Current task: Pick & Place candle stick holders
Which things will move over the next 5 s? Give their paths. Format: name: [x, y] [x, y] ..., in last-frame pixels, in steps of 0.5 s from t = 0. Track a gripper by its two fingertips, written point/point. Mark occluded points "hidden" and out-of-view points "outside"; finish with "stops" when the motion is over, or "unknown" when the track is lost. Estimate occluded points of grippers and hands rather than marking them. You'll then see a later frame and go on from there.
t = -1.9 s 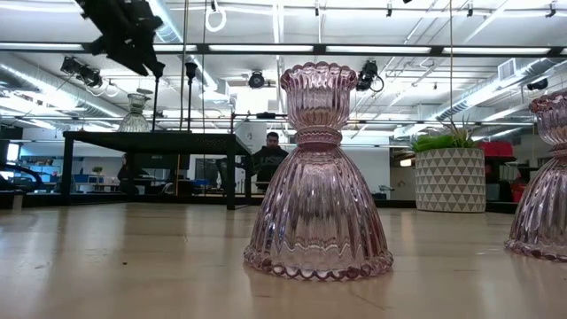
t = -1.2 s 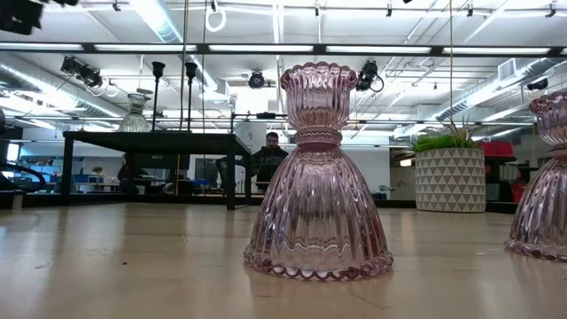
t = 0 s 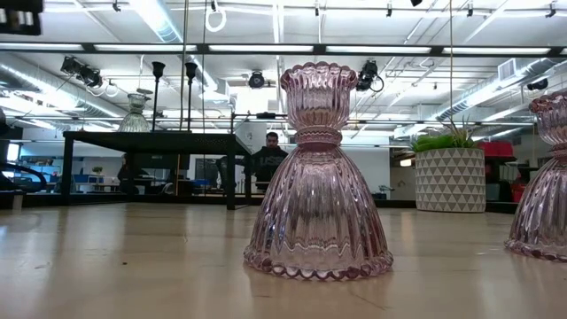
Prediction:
robot's left gripper: [34, 6]/outside [59, 21]/outside outside outside outside outside outside outside outside outside outside

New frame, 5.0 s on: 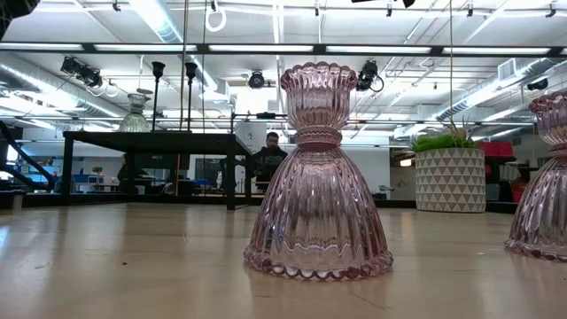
black metal candlestick holder: hidden hidden hidden hidden hidden [120, 51] [199, 37] [285, 33] [339, 28] [344, 27] [309, 45]
robot's left gripper: outside outside outside outside outside [96, 3]/outside outside outside outside outside outside
robot's right gripper: outside outside outside outside outside outside outside outside outside outside outside/[319, 12]

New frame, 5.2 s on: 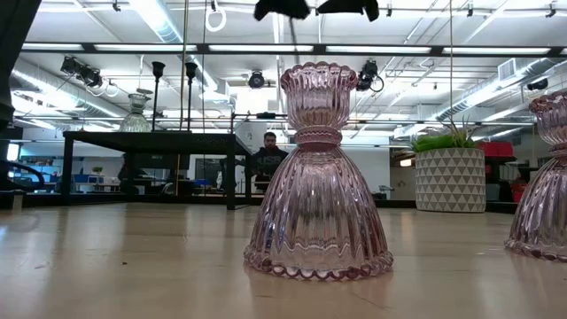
black metal candlestick holder: [295, 51] [255, 80] [230, 93] [227, 102] [227, 106] [228, 108] [229, 108] [225, 103] [225, 94] [224, 96] [224, 99]
robot's left gripper: [306, 16]/[310, 11] [267, 56]/[271, 53] [243, 72]/[247, 70] [237, 86]/[242, 84] [239, 96]/[243, 93] [237, 100]/[244, 96] [236, 100]/[243, 96] [231, 89]/[238, 85] [233, 68]/[239, 63] [234, 67]/[240, 62] [234, 75]/[240, 72]

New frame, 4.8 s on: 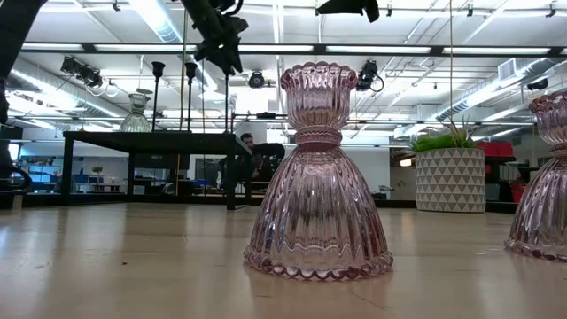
robot's left gripper: [234, 75]/[241, 71] [233, 75]/[240, 72] [232, 77]/[239, 72] [231, 76]/[241, 72] [224, 56]/[234, 51] outside outside outside outside outside outside
robot's right gripper: outside/[319, 11] outside/[319, 11] outside/[319, 11] outside/[319, 11] outside/[319, 12] outside/[320, 13] outside/[315, 5] outside outside outside outside

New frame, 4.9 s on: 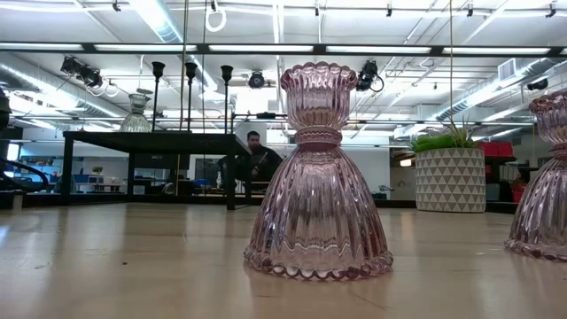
pink ribbed glass candle holder: [560, 180] [560, 180] [560, 180] [558, 180] [542, 180] [503, 181] [464, 182] [429, 183] [410, 183] [392, 184] [367, 184]
robot's right gripper: outside outside outside outside outside [509, 137]/[505, 166] [448, 117]/[447, 142] [425, 126]/[428, 148] [391, 132]/[399, 147] [409, 112]/[414, 132] [381, 142]/[386, 156]

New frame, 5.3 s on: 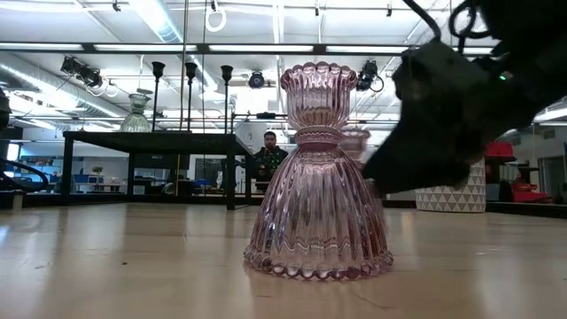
pink ribbed glass candle holder: [352, 183] [330, 183] [324, 182] [310, 175] [282, 146] hidden hidden hidden hidden hidden hidden
robot's right gripper: [364, 179]/[371, 190] [341, 157]/[350, 179] [304, 128]/[314, 151] [281, 162]/[288, 170] [256, 108]/[263, 116] [290, 1]/[295, 12] outside outside outside stops

